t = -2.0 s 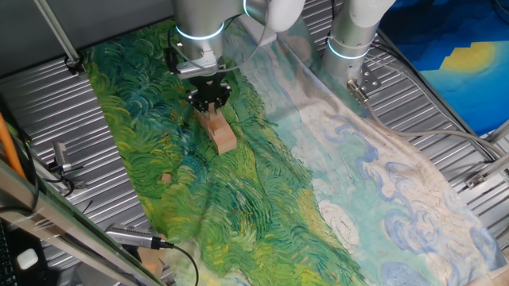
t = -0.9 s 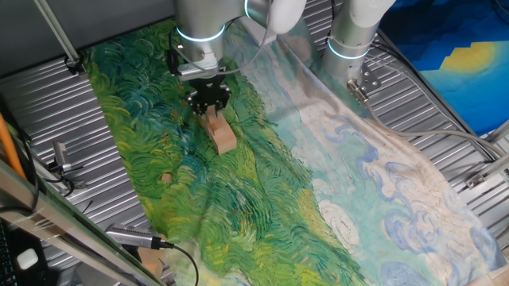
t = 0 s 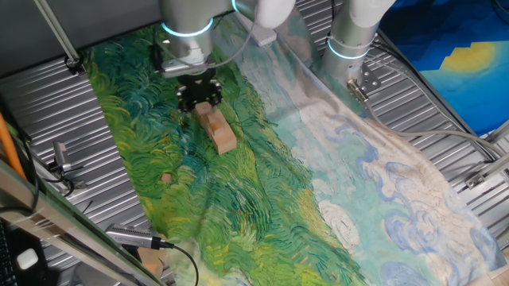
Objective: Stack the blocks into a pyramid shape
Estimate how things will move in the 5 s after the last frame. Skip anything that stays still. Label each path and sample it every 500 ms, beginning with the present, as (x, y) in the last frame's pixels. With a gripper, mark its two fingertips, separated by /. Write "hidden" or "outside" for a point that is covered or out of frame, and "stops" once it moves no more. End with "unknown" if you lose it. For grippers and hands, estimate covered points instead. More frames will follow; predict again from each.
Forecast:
small wooden block: (166, 178) (166, 178) (166, 178) (166, 178) (166, 178) (166, 178) (166, 178) (167, 178) (167, 177) (168, 172) (181, 150)
gripper: (210, 113)/(190, 118) (197, 121)/(186, 123) (179, 132)/(179, 132) (168, 147)/(168, 147) (158, 166)/(157, 166) (165, 175)/(156, 177) (173, 176)/(153, 181) (178, 174)/(158, 178) (173, 175)/(164, 177) (174, 169)/(168, 170) (189, 142)/(183, 143)

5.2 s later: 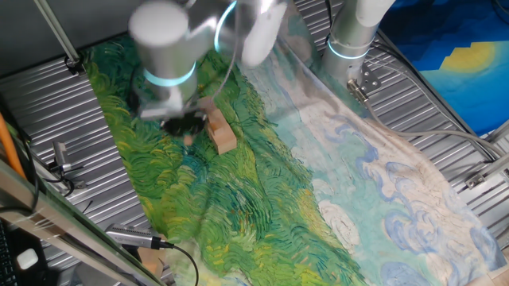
small wooden block: (188, 140) (202, 106) (206, 107) (209, 108) (212, 110) stops
gripper: (192, 136)/(186, 137) (209, 108)/(203, 109) (212, 111)/(206, 113) (214, 111)/(208, 113) (215, 111)/(209, 113) (215, 112)/(209, 113) (213, 113)/(208, 114) (213, 113)/(208, 114) (217, 111)/(204, 115) (218, 109)/(198, 115) (196, 112)/(176, 118)

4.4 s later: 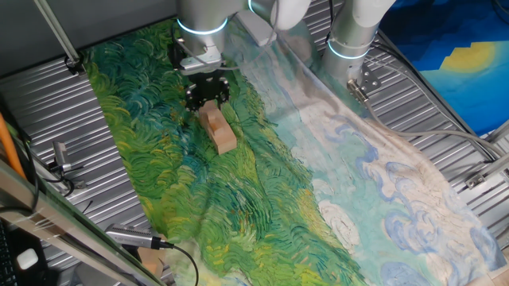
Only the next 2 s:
gripper: (219, 109)/(199, 115) (202, 110)/(182, 117) (171, 120)/(156, 126) (153, 130)/(152, 130) (151, 132)/(151, 132)

